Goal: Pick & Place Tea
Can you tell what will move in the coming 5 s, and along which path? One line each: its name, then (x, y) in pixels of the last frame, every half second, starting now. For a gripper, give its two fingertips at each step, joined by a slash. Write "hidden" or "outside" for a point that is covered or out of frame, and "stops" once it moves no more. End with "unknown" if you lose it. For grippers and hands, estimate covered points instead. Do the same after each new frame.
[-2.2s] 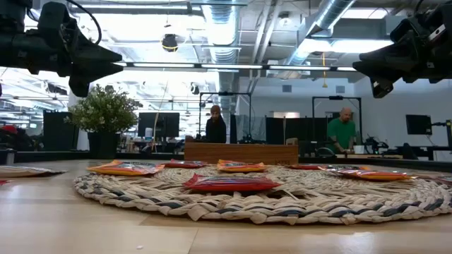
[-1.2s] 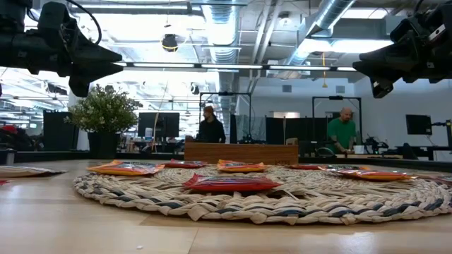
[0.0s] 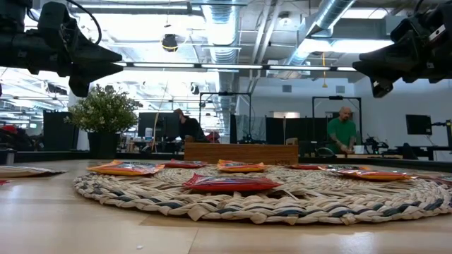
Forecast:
robot's right gripper: (358, 60)/(353, 66) (358, 59)/(352, 65) (352, 40)/(348, 47) (343, 18)/(341, 26) (321, 54)/(320, 57) (334, 94)/(336, 93) (352, 119)/(355, 117) (349, 138)/(349, 134) (348, 151)/(340, 141) (346, 154)/(337, 149) (346, 153)/(342, 152)

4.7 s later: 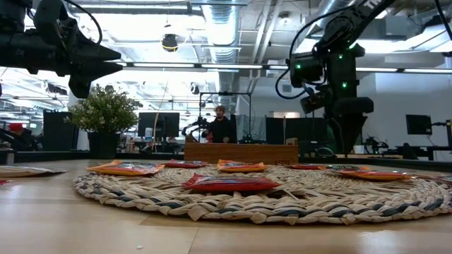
tan tea packet: (345, 169) (345, 169) (345, 169) (345, 169) (345, 168) (348, 168) (348, 168) (348, 168) (348, 168) (346, 165) (347, 157)
robot's right gripper: (346, 153)/(341, 152) (345, 153)/(341, 152) (335, 153)/(332, 152) (346, 161)/(341, 160) (348, 166)/(344, 162) (350, 174)/(346, 169) (351, 174)/(350, 169) (352, 174)/(352, 172) (352, 174)/(352, 174) (344, 163)/(344, 163) (349, 150)/(349, 150)

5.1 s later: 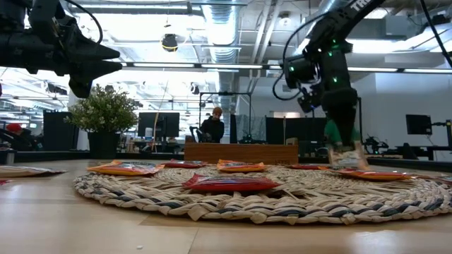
tan tea packet: (347, 155) (323, 138) (298, 121) (277, 109) (276, 117) (275, 124) (274, 130) (272, 130) (272, 132) stops
robot's right gripper: (346, 144)/(346, 144) (319, 110)/(319, 110) (292, 85)/(292, 85) (278, 97)/(278, 97) (275, 107)/(275, 107) (274, 108)/(274, 108) (275, 117)/(275, 117) (275, 117)/(275, 117) (275, 117)/(275, 117) (280, 126)/(280, 126) (280, 125)/(280, 125)

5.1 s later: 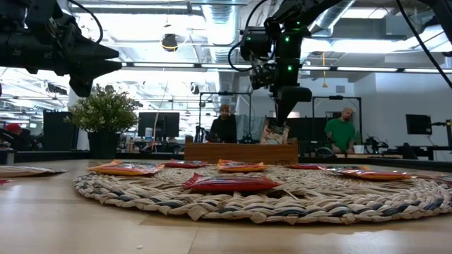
tan tea packet: (274, 133) (273, 133) (272, 140) (271, 147) stops
robot's right gripper: (279, 125)/(279, 125) (277, 123)/(277, 123) (277, 124)/(277, 124) (276, 124)/(275, 123) (317, 89)/(314, 91) (379, 85)/(378, 87) (395, 113)/(393, 114) (389, 116)/(387, 117) (415, 145)/(406, 147) (418, 168)/(412, 167) (416, 175)/(412, 172)

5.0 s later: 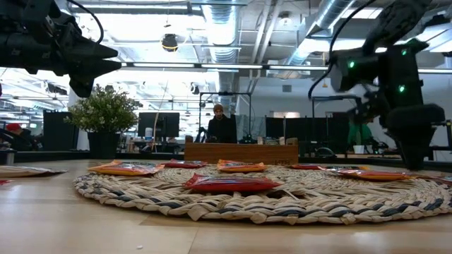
tan tea packet: (422, 175) (417, 172) (410, 171) (391, 159) (332, 104) (290, 100) (275, 110) (270, 116) (272, 133) (270, 139) (271, 139)
robot's right gripper: (416, 175)/(412, 172) (408, 179)/(407, 177) (408, 178)/(408, 178) (388, 148)/(388, 148) (334, 93)/(334, 93) (291, 91)/(291, 91) (275, 100)/(275, 100) (270, 107)/(270, 107) (271, 125)/(271, 125) (269, 129)/(269, 129) (271, 129)/(271, 129)

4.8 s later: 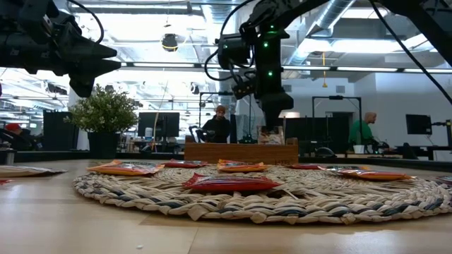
tan tea packet: (270, 139) (271, 140) (271, 150) stops
robot's right gripper: (270, 129)/(270, 129) (272, 129)/(272, 129) (272, 131)/(271, 129) (291, 117)/(289, 115) (311, 62)/(308, 64) (403, 43)/(389, 52) outside outside outside outside outside

